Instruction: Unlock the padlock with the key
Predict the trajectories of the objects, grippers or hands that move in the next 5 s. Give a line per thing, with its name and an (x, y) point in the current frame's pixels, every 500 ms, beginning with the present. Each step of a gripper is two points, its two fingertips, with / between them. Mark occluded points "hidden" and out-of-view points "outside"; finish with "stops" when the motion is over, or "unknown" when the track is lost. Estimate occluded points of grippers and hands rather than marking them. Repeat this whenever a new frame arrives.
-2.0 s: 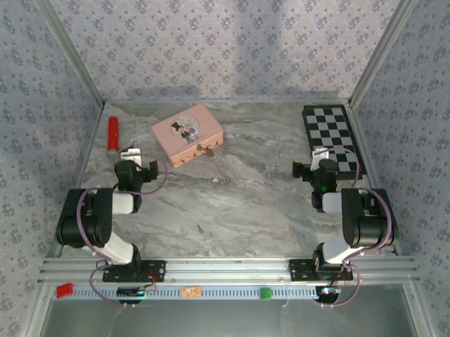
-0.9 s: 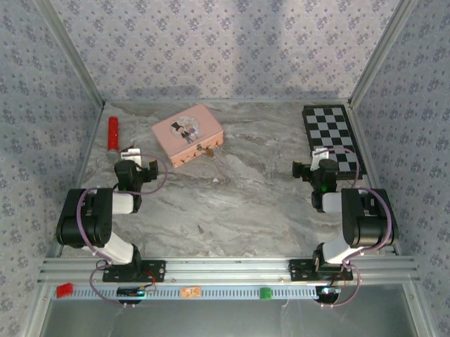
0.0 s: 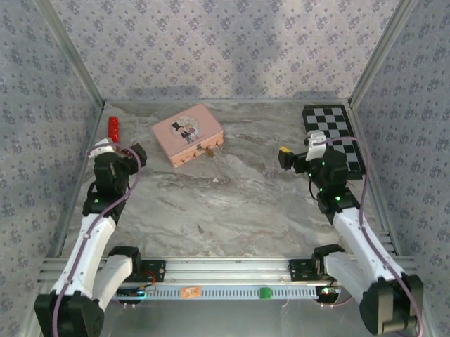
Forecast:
robot's left gripper: (112, 160)/(135, 147) (132, 183)/(150, 169) (136, 189)/(155, 178) (127, 188)/(148, 178) stops
robot's right gripper: (283, 147)/(309, 142) (295, 154)/(316, 164) (239, 200)/(262, 203) (204, 219)/(224, 220) (195, 232)/(206, 231) (199, 233)/(206, 233) (201, 231)/(207, 230) (200, 229)/(205, 229) (200, 230)/(208, 229) (207, 230)/(211, 229) (208, 231)/(214, 229)

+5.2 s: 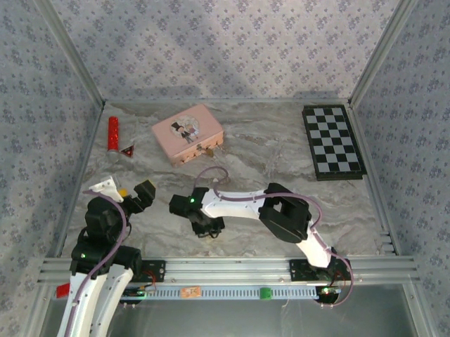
robot's left gripper: (127, 190)/(149, 181) (126, 190)/(147, 180) (126, 190)/(148, 180) (144, 189)/(164, 181) (169, 185)/(184, 179) (187, 183)/(195, 167) (192, 179)/(196, 160) (194, 175)/(195, 157) (192, 173)/(193, 156) (191, 173)/(192, 158) (190, 172)/(191, 160)
robot's right gripper: (210, 233)/(215, 231) (211, 236)/(218, 234) (214, 235)/(215, 235) (218, 215)/(218, 215) (221, 181)/(221, 181) (217, 162)/(217, 162) (200, 163)/(200, 163) (191, 167)/(191, 167) (190, 172)/(190, 172) stops

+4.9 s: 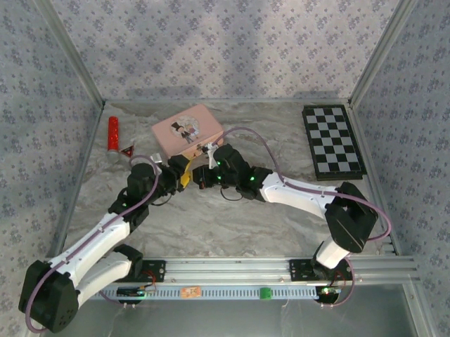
robot's left gripper: (190, 172)/(191, 160) (189, 177)/(191, 163) (186, 182)/(186, 164) (183, 182)/(182, 164) stops
robot's right gripper: (193, 174)/(193, 174) (194, 173)/(194, 173) (188, 165)/(188, 165) (184, 165)/(184, 165) (186, 166)/(186, 166) (183, 166)/(183, 166) (183, 174)/(183, 174) (182, 174)/(182, 174) (180, 169)/(180, 169) (179, 176)/(179, 176) (185, 178)/(185, 178)

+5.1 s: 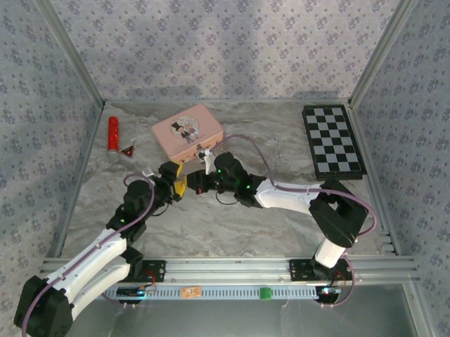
robot's left gripper: (184, 180)/(181, 164) (184, 179)/(182, 167) (183, 181)/(182, 169) (184, 187)/(185, 171) (192, 171)/(202, 167) (202, 167)/(212, 180) (208, 170)/(213, 178) (210, 174)/(211, 175) (211, 171)/(211, 171) (225, 164)/(225, 164) (231, 164)/(231, 164)
robot's right gripper: (185, 178)/(185, 178) (186, 180)/(186, 180) (187, 180)/(187, 180) (191, 175)/(191, 175) (207, 160)/(207, 160) (214, 163)/(214, 163) (209, 168)/(209, 167) (211, 167)/(211, 167) (215, 163)/(222, 162) (254, 162)/(260, 166) (239, 167)/(242, 173)

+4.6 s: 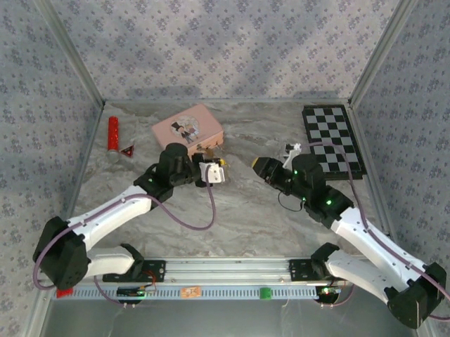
small metal key: hidden hidden (235, 169) hidden hidden hidden hidden (231, 157) stops
robot's left gripper: (225, 164)/(225, 164) (231, 164)/(231, 164) (233, 165)/(233, 165) (234, 166)/(234, 167) (233, 167)/(233, 167) (225, 159)/(228, 167) (216, 150)/(223, 152) (227, 153)/(231, 152) (229, 153)/(231, 151) stops
robot's right gripper: (253, 163)/(259, 167) (238, 167)/(241, 173) (237, 166)/(238, 172) (239, 167)/(240, 170) (239, 170)/(239, 170) (250, 163)/(250, 164) (238, 159)/(238, 159) (232, 160)/(232, 160) (235, 159)/(235, 159) stops

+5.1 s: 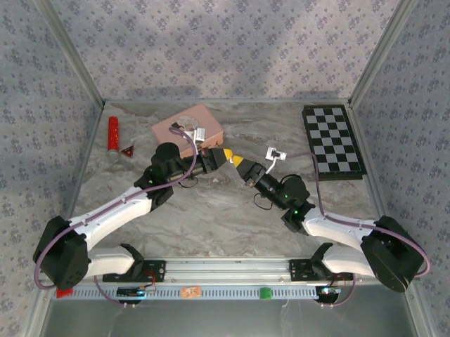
small metal key: (231, 159) (235, 160) (238, 164) (238, 164) (238, 163) (237, 160) hidden hidden hidden hidden hidden
robot's left gripper: (231, 153)/(232, 153) (230, 151)/(230, 151) (239, 156)/(239, 156) (238, 157)/(239, 157) (239, 156)/(239, 156) (236, 155)/(238, 155) (175, 161)/(184, 156) (190, 173)/(201, 168) (199, 161)/(209, 156) (205, 150)/(208, 148) (203, 156)/(204, 155)
robot's right gripper: (235, 157)/(235, 157) (239, 163)/(245, 162) (235, 169)/(238, 163) (237, 168)/(239, 163) (238, 165)/(238, 164) (237, 164)/(237, 164) (249, 168)/(249, 168) (252, 179)/(252, 179) (256, 180)/(256, 180) stops

